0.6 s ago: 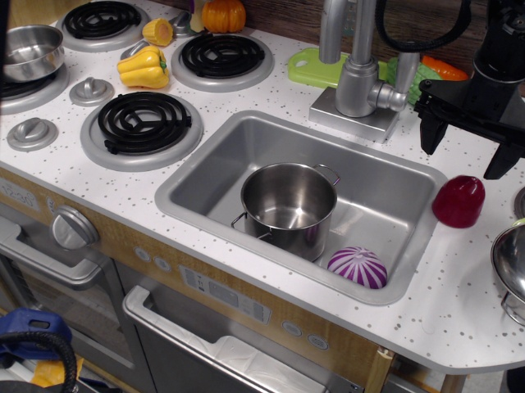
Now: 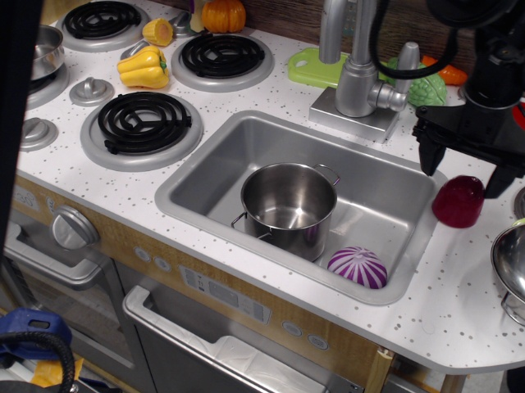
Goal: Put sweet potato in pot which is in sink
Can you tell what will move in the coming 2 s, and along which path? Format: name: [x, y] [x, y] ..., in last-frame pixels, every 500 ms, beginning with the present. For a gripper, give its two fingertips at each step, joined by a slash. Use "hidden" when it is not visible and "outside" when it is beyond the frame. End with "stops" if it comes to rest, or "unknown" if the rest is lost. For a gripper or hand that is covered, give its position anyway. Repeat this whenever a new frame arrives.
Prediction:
dark red toy sweet potato: [459, 201] [455, 199] [446, 198] [417, 180] [336, 186]
black robot gripper: [428, 174]/[490, 197] [423, 191]/[482, 210] [417, 195]/[471, 215] [390, 177]/[439, 201] [313, 181]/[359, 208]

